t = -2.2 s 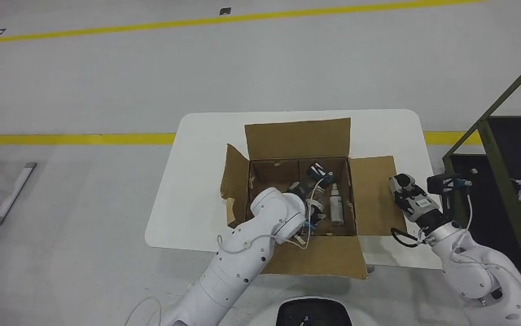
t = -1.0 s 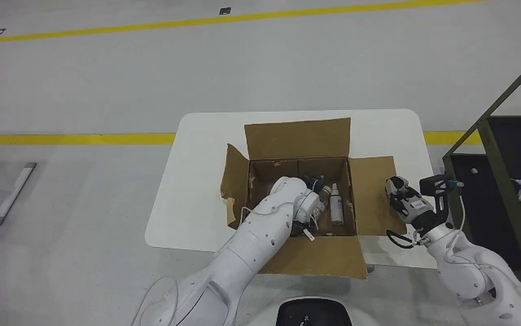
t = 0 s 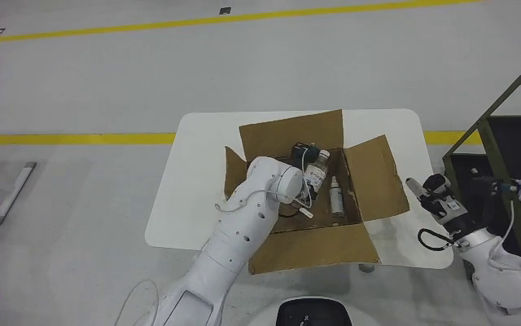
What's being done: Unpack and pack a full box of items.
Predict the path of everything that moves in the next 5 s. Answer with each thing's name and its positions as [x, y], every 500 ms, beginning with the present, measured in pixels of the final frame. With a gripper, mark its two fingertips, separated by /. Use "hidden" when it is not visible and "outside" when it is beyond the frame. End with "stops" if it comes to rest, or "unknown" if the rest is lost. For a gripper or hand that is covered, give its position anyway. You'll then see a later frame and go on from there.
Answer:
open cardboard box: [307, 192] [307, 192] [309, 191] [319, 191] [334, 190] stops
clear bottle with blue and white label: [315, 176] [282, 160] [247, 144] [214, 142] [213, 175] [227, 199] [238, 218] stops
round metal flange: [299, 201] [299, 200] [300, 200] [309, 200] [321, 200] stops
robot's left gripper: [294, 188]/[318, 198] [270, 178]/[296, 185] [236, 159]/[265, 162] [194, 158]/[224, 157] [200, 194]/[226, 194] [211, 223]/[236, 223] [215, 228]/[245, 229] [208, 226]/[250, 227] [207, 223]/[250, 221] stops
robot's right gripper: [405, 181]/[431, 178] [377, 190]/[394, 186] [405, 180]/[405, 180] [410, 179]/[410, 179] [433, 180]/[433, 180] [427, 180]/[427, 180] [422, 179]/[428, 180] [394, 175]/[448, 141] [331, 181]/[372, 153] [328, 177]/[369, 151] [316, 174]/[359, 157]

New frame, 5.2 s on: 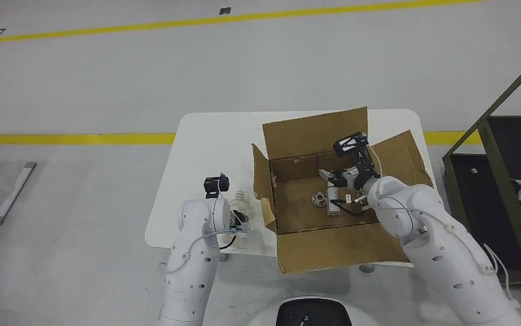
small white spray bottle: [333, 196] [333, 196] [333, 196] [333, 197] [331, 196] [337, 182] [393, 157] [471, 193] hidden [398, 215] [396, 217]
robot's right gripper: [316, 174]/[359, 156] [306, 190]/[347, 178] [313, 191]/[348, 183] [321, 191]/[342, 187] [322, 194]/[339, 190] [319, 182]/[331, 180] [406, 132]/[418, 135] [443, 195]/[460, 196] [404, 210]/[418, 208] [395, 212]/[442, 208] [463, 133]/[512, 146]

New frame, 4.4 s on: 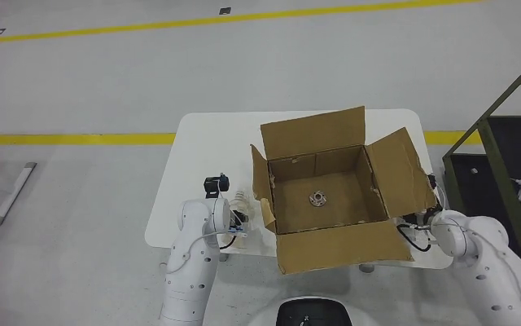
robot's right gripper: [395, 213]/[435, 210] [474, 147]/outside [343, 157]/[344, 157] [312, 185]/[326, 180] [303, 193]/[343, 178] [299, 201]/[333, 186] [305, 199]/[322, 193] [308, 198]/[318, 194] [308, 193]/[314, 191] [305, 174]/[311, 173] [318, 167]/[320, 168]

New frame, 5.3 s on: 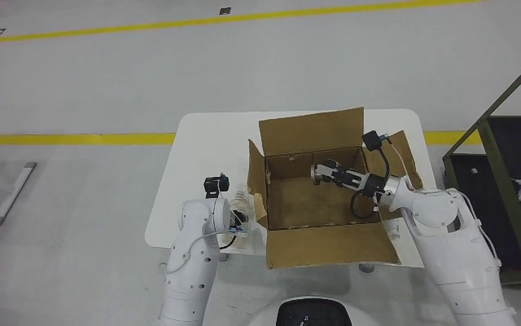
clear bottle with blue and white label: [240, 218] [240, 218] [240, 218] [240, 218] [240, 218] [240, 218] [240, 218] [240, 218] [240, 218] [238, 217] [212, 188]
round metal flange: [317, 174] [394, 147] [431, 176] [425, 213] [419, 220] stops
robot's left gripper: [207, 221]/[250, 220] [207, 221]/[250, 220] [207, 221]/[250, 220] [207, 221]/[250, 220] [207, 221]/[250, 220] [207, 221]/[250, 220] [207, 221]/[250, 220] [209, 219]/[252, 219] [206, 224]/[248, 226] [218, 225]/[243, 227] [202, 207]/[222, 207]
robot's right gripper: [315, 168]/[318, 168] [377, 129]/[380, 129] [441, 174]/[448, 176] [424, 209]/[432, 210] [417, 214]/[425, 215] [407, 196]/[444, 201] [465, 144]/[466, 144] stops

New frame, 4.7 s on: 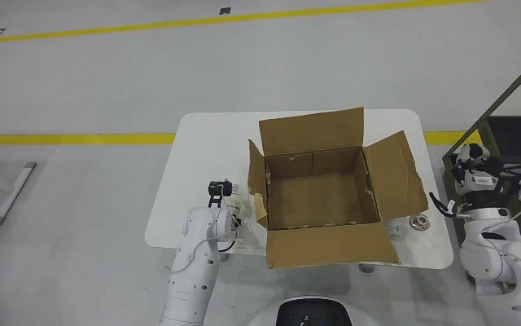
open cardboard box: [325, 188] [325, 188] [325, 188] [325, 188] [325, 188] [320, 189] [318, 189] [314, 189] [309, 189] [304, 188] [304, 188]
clear bottle with blue and white label: [234, 214] [196, 171] [248, 140] [268, 145] [287, 149] [320, 173] [304, 186] [290, 190] [285, 195] [282, 201] [280, 201]
robot's left gripper: [220, 221]/[238, 222] [187, 186]/[209, 184] [238, 155]/[261, 158] [265, 160]/[289, 167] [269, 161]/[293, 168] [312, 184]/[335, 195] [288, 200]/[309, 202] [280, 205]/[299, 202] [269, 205]/[290, 200] [255, 200]/[297, 194] [251, 174]/[301, 187]
robot's right gripper: [464, 143]/[465, 143] [464, 143]/[465, 143] [464, 143]/[465, 143] [417, 162]/[449, 158] [406, 170]/[430, 166] [395, 176]/[406, 175] [399, 176]/[399, 176] [398, 173]/[398, 173] [384, 179]/[384, 179] [379, 175]/[393, 175] [422, 167]/[475, 161]

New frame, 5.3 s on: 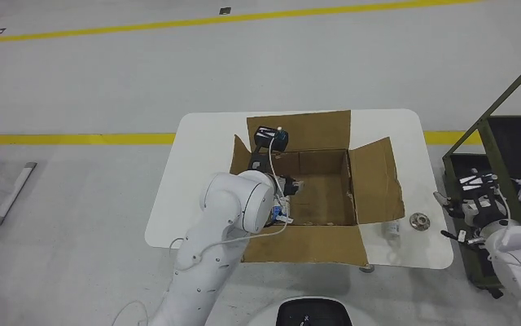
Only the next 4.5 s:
small white spray bottle: [391, 219] [391, 219] [391, 219] [390, 219] [392, 214] [397, 206] [407, 190] [389, 170] [321, 189] [300, 196]
robot's left gripper: [254, 171]/[305, 187] [254, 171]/[305, 187] [254, 171]/[305, 187] [254, 171]/[305, 187] [254, 171]/[305, 187] [254, 171]/[305, 187] [254, 171]/[305, 187] [244, 159]/[299, 173] [213, 157]/[270, 162] [213, 157]/[270, 162]
robot's right gripper: [431, 196]/[491, 182] [403, 210]/[454, 192] [384, 223]/[428, 203] [374, 218]/[418, 208] [372, 217]/[405, 211] [373, 218]/[400, 213] [406, 179]/[412, 181] [379, 163]/[382, 162] [311, 187]/[319, 184] [290, 192]/[302, 190]

